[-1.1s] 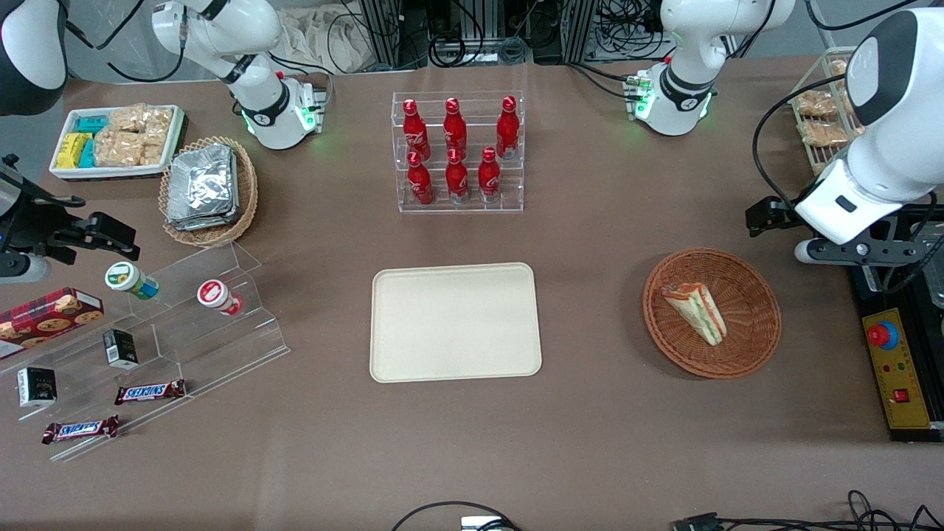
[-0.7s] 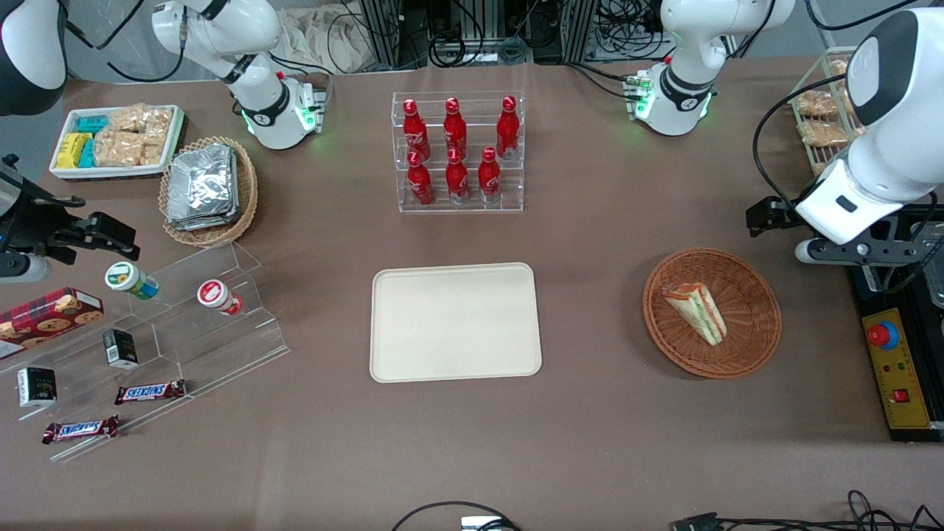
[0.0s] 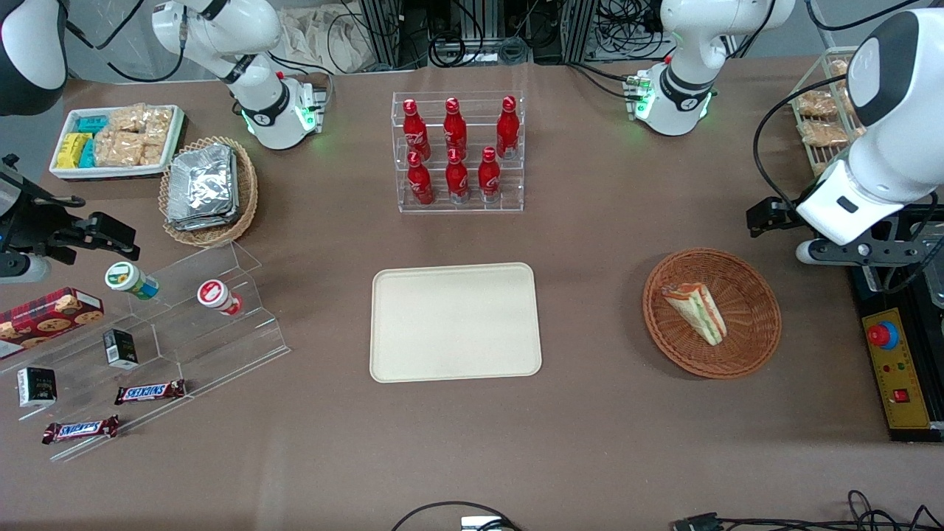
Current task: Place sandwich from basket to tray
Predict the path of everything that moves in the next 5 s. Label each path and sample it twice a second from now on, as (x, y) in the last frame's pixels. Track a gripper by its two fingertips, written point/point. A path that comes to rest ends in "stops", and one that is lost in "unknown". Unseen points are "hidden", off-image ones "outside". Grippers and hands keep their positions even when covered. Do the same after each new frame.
triangular sandwich: (696, 311) (696, 311) (696, 311) (696, 311) (696, 311) (695, 308) (682, 298) (581, 295) (536, 310) (517, 315) (513, 316)
gripper: (755, 232)/(814, 233) (743, 256)/(791, 239) (713, 302)/(752, 280) (691, 320)/(724, 296) (682, 317)/(707, 298) (694, 307)/(707, 300) (676, 288)/(686, 287) (578, 285)/(588, 285) (528, 302)/(537, 302) (508, 306)/(516, 306) (501, 313)/(528, 315)

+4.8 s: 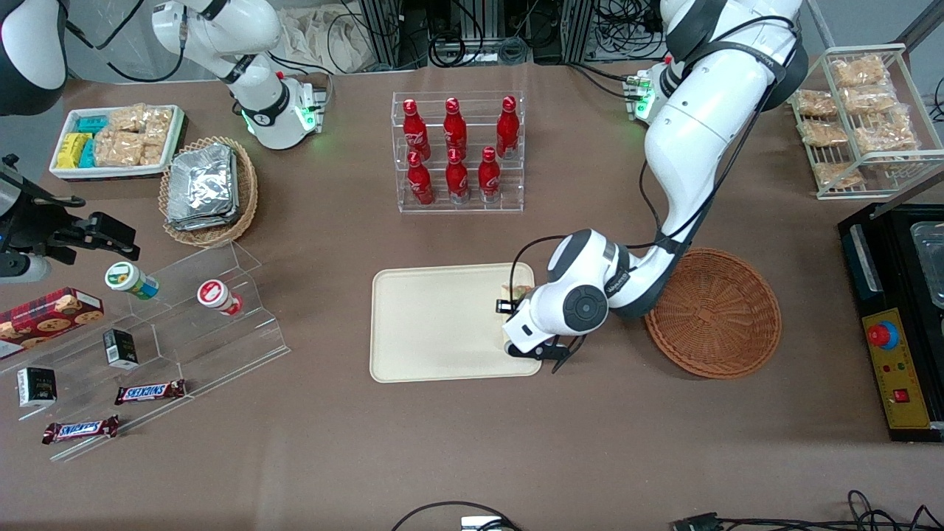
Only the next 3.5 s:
gripper: (506, 309)/(523, 310) (513, 320)/(554, 322) (612, 295)/(664, 295) (727, 241)/(787, 242) (735, 232)/(793, 232) (740, 224)/(797, 223) stops

